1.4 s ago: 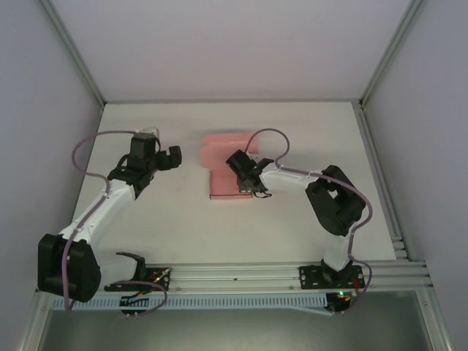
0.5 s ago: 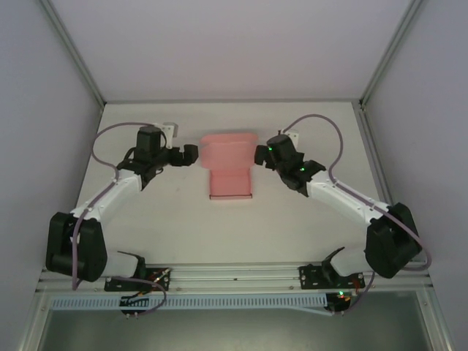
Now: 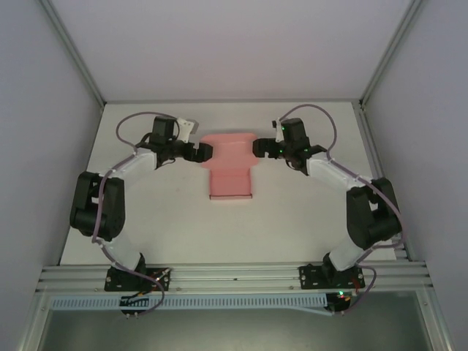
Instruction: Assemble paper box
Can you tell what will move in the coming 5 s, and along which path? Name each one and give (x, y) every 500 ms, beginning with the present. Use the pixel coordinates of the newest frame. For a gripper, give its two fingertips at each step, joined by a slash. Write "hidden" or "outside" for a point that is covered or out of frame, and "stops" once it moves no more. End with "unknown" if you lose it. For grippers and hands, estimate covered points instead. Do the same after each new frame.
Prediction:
pink paper box: (230, 165) (231, 164) (232, 162) (234, 161) (231, 153) (230, 148) (231, 153) (231, 160) (231, 167) (231, 174) (230, 181)
robot's left gripper: (192, 144)/(211, 148) (196, 149)/(206, 152) (208, 150)/(208, 151) (213, 146)/(213, 146) (211, 136)/(211, 136) (210, 131)/(210, 131) (211, 137)/(211, 137) (212, 147)/(212, 147) (211, 160)/(211, 160) (213, 164)/(216, 164) (213, 170)/(217, 170)
robot's right gripper: (255, 146)/(277, 144) (248, 148)/(264, 144) (250, 148)/(253, 147) (254, 146)/(254, 146) (250, 139)/(250, 140) (248, 134)/(248, 134) (248, 138)/(248, 138) (249, 150)/(249, 150) (248, 161)/(250, 161) (249, 166)/(250, 166) (248, 172)/(252, 171)

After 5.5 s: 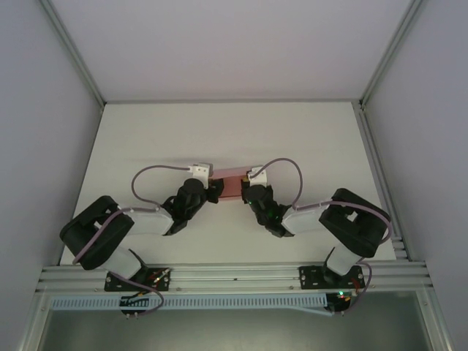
robot's left gripper: (213, 175)/(221, 176) (216, 177)/(223, 178) (216, 178)/(223, 180) (216, 178)/(224, 180) (206, 180)/(229, 190) (210, 170)/(232, 174) (216, 173)/(224, 173) (214, 173)/(217, 173) (211, 173)/(212, 173) (211, 173)/(211, 173) (207, 169)/(213, 167)
robot's right gripper: (245, 178)/(253, 176) (245, 185)/(265, 181) (251, 194)/(276, 186) (253, 144)/(278, 146) (250, 175)/(271, 177) (249, 179)/(268, 182) (248, 178)/(267, 180) (250, 168)/(267, 174) (244, 171)/(258, 180) (240, 175)/(248, 183) (241, 173)/(245, 178)

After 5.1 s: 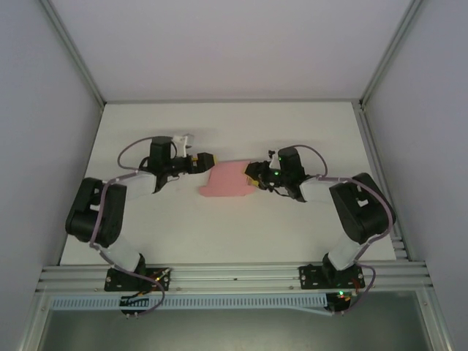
pink paper box: (230, 179) (244, 165) (245, 166) (246, 166) (247, 169) (237, 184) (232, 187) (232, 187) stops
robot's left gripper: (203, 160)/(217, 158) (226, 152)/(242, 175) (225, 156)/(237, 182) (228, 160)/(235, 176) (230, 165)/(234, 175) (220, 183)/(222, 192) (219, 186)/(220, 194) (220, 182)/(222, 192) stops
robot's right gripper: (243, 172)/(247, 177) (254, 157)/(258, 164) (259, 160)/(263, 168) (259, 159)/(262, 168) (257, 154)/(266, 175) (297, 135)/(302, 153) (265, 158)/(280, 147) (254, 174)/(263, 163) (255, 173)/(259, 169) (254, 172)/(254, 172) (252, 170)/(253, 170)

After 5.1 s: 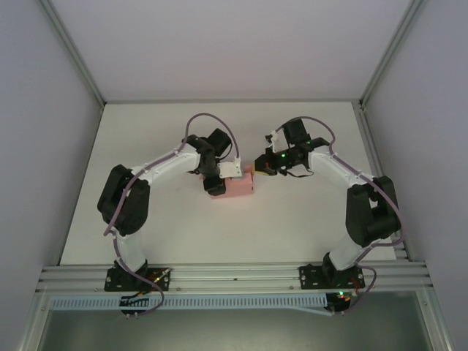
robot's left gripper: (219, 180)/(221, 190) (219, 179)/(221, 189) (219, 178)/(221, 188) (219, 178)/(221, 188) (222, 178)/(224, 187) (223, 178)/(225, 187) (223, 178)/(225, 188) (223, 178)/(225, 187) (222, 178)/(224, 187) (221, 177)/(224, 187) (223, 164)/(230, 188)

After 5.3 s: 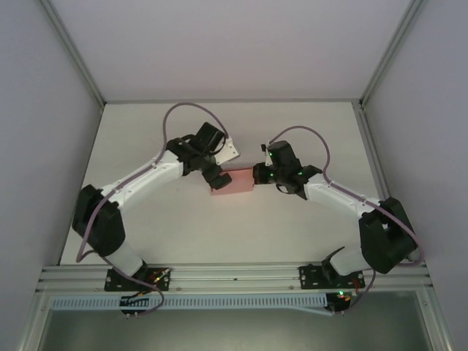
pink paper box: (232, 181) (231, 181) (230, 181) (229, 181) (230, 182) (233, 183) (236, 185) (238, 187) (239, 187) (240, 191) (239, 193)
robot's left gripper: (210, 153)/(225, 176) (202, 168)/(209, 174) (206, 172)/(206, 172) (208, 171)/(208, 171) (209, 172)/(209, 172) (212, 180)/(212, 180) (213, 178)/(213, 178) (217, 178)/(217, 178) (217, 178)/(217, 178) (210, 183)/(220, 187) (204, 187)/(228, 197)
robot's right gripper: (254, 172)/(254, 172) (251, 171)/(252, 171) (251, 171)/(251, 171) (249, 174)/(250, 174) (250, 174)/(250, 174) (252, 176)/(252, 176) (250, 179)/(254, 178) (247, 179)/(263, 177) (258, 174)/(271, 175) (258, 177)/(267, 179) (257, 179)/(263, 180)

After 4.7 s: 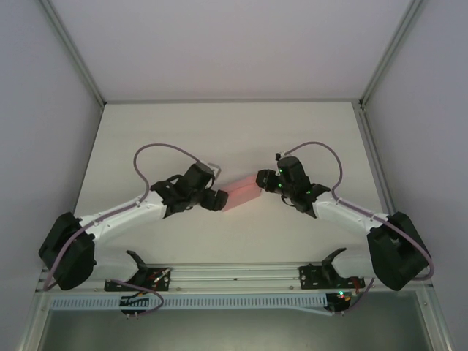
pink paper box: (240, 193) (239, 193) (238, 194) (240, 192) (242, 191) (241, 192) (242, 192) (242, 192) (242, 190) (246, 175) (250, 159)
robot's left gripper: (203, 186)/(223, 194) (204, 182)/(228, 190) (204, 190)/(221, 193) (221, 191)/(226, 193) (219, 186)/(228, 191) (205, 163)/(229, 171) (148, 139)/(175, 136) (140, 146)/(166, 141) stops
robot's right gripper: (258, 177)/(265, 178) (257, 179)/(261, 180) (255, 179)/(259, 179) (258, 175)/(259, 175) (259, 175)/(262, 175) (251, 171)/(264, 171) (239, 175)/(250, 153) (240, 198)/(233, 173) (243, 199)/(238, 184) (245, 183)/(243, 173) (246, 166)/(248, 157)

